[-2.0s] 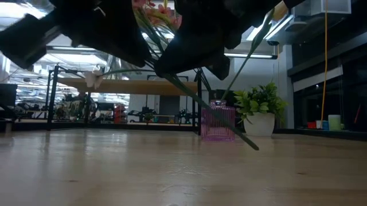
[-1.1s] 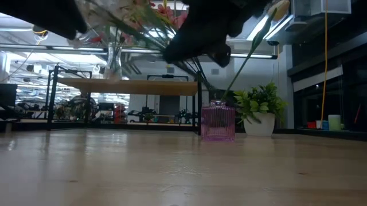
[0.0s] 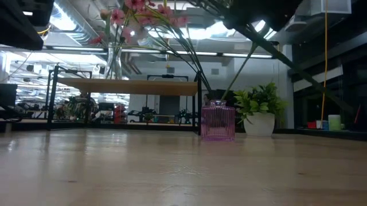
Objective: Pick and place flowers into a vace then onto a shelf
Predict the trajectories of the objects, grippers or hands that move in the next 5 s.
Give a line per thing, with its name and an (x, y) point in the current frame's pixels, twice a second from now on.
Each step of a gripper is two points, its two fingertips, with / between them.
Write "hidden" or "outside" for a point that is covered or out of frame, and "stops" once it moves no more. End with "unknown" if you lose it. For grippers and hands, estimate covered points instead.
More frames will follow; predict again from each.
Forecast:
white flower bunch: (210, 9) (236, 2) (217, 2) (208, 9) (213, 24) (213, 28) (211, 35) (209, 41) (201, 46) (185, 57) (167, 66)
pink flower bunch: (175, 54) (175, 54) (175, 54) (176, 54) (177, 55) (177, 53) (179, 54) (181, 55) (182, 55) (186, 54) (187, 54)
yellow tulip: (248, 59) (248, 59) (248, 59) (249, 61) (253, 65) (253, 65) (253, 66) (253, 66) (252, 63) stops
robot's left gripper: (39, 47)/(39, 47) (10, 49)/(10, 49) (46, 16)/(46, 16) (67, 31)/(66, 30) stops
robot's right gripper: (227, 22)/(227, 23) outside outside (204, 20)/(204, 20) (214, 35)/(214, 35) (211, 37)/(211, 37) (209, 48)/(209, 48) (209, 53)/(209, 53) (207, 54)/(208, 55) (205, 49)/(209, 51) (205, 49)/(209, 51)

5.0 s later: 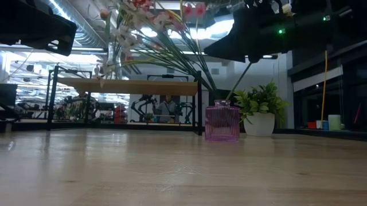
white flower bunch: (167, 66) (166, 67) (166, 67) (166, 67) (166, 67) (167, 67) (167, 67) (168, 66) (173, 63) (178, 60) (183, 58)
robot's left gripper: (67, 31)/(67, 31) (67, 31)/(67, 31) (67, 31)/(67, 31) (54, 25)/(53, 24) (103, 5)/(103, 5) (158, 58)/(159, 57) (171, 72)/(174, 71) (177, 75)/(188, 70) (179, 74)/(191, 69) (184, 72)/(195, 67) (194, 61)/(205, 58)
robot's right gripper: (205, 49)/(209, 51) (203, 16)/(207, 21) outside outside outside outside outside stops

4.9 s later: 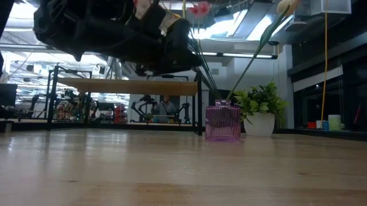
white flower bunch: (181, 58) (188, 55) (195, 52) (194, 53) (192, 54) (188, 56) stops
robot's left gripper: (191, 66)/(201, 63) (199, 61)/(209, 58) (209, 66)/(217, 62) (202, 64)/(210, 64) (185, 78)/(192, 80) (175, 54)/(178, 54) (122, 47)/(113, 40) (75, 11)/(69, 8) outside outside (66, 6)/(66, 6)
robot's right gripper: outside outside outside outside outside outside outside (312, 7)/(311, 8) (283, 29)/(283, 30) (280, 54)/(275, 60) (256, 99)/(260, 98)

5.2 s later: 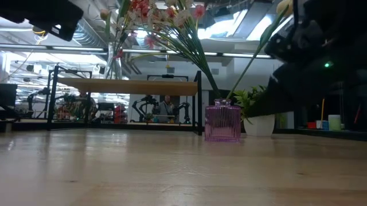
white flower bunch: (186, 57) (186, 57) (187, 56) (186, 55) (185, 54) (187, 49) (195, 31) (194, 21) (193, 11) (187, 9) (171, 20)
purple ribbed glass vase: (222, 121) (222, 121) (223, 121) (222, 121) (222, 121) (221, 117) (219, 98) (210, 81) (202, 64) (193, 57) (182, 64)
pink flower bunch: (185, 57) (185, 57) (185, 55) (184, 55) (183, 54) (184, 49) (188, 32) (188, 22) (189, 12) (183, 10) (168, 21)
yellow tulip: (253, 60) (249, 59) (252, 61) (253, 62) (253, 61) (251, 56) (252, 42) (239, 30) (227, 18) (213, 17) (199, 32)
robot's left gripper: (79, 14)/(79, 14) (93, 27)/(93, 27) (91, 27)/(91, 27) (92, 27)/(91, 27) (92, 27)/(91, 27) (91, 27)/(91, 27) (87, 25)/(87, 25) (87, 25)/(87, 25) (87, 29)/(86, 29) (87, 31)/(86, 30) (87, 32)/(87, 32)
robot's right gripper: (248, 111)/(255, 107) (232, 113)/(239, 111) (225, 111)/(230, 112) (218, 117)/(223, 115) (217, 115)/(220, 115) (217, 114)/(219, 115) (217, 85)/(219, 89) (204, 53)/(208, 58) (196, 44)/(201, 49) (191, 45)/(195, 50) (174, 52)/(178, 56)

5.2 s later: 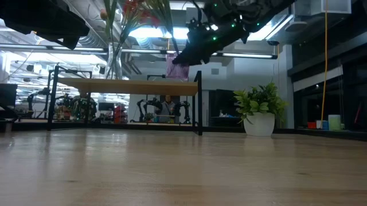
robot's right gripper: (174, 60)/(178, 62) (177, 61)/(181, 65) (178, 66)/(183, 69) (177, 66)/(182, 70) (177, 66)/(182, 70) (177, 67)/(183, 70) (178, 67)/(184, 70) (181, 72)/(187, 73) (183, 67)/(189, 68) (188, 61)/(193, 64) (201, 53)/(206, 57)

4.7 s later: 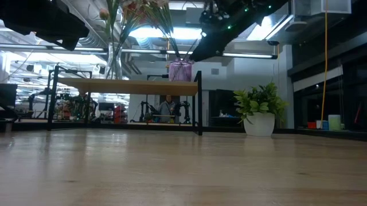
robot's left gripper: (86, 33)/(86, 33) (87, 34)/(86, 33) (87, 19)/(86, 19) (78, 35)/(78, 35) (73, 38)/(73, 38) (87, 40)/(87, 40) (96, 45)/(96, 45) (102, 52)/(102, 52) (103, 55)/(103, 55) stops
robot's right gripper: (191, 57)/(196, 59) (204, 54)/(207, 57) (215, 35)/(215, 35) (218, 57)/(218, 57) (225, 49)/(225, 49) (238, 48)/(238, 48) (236, 47)/(236, 47) (237, 45)/(237, 46) (252, 62)/(252, 62) (260, 86)/(260, 87) (269, 72)/(269, 72)

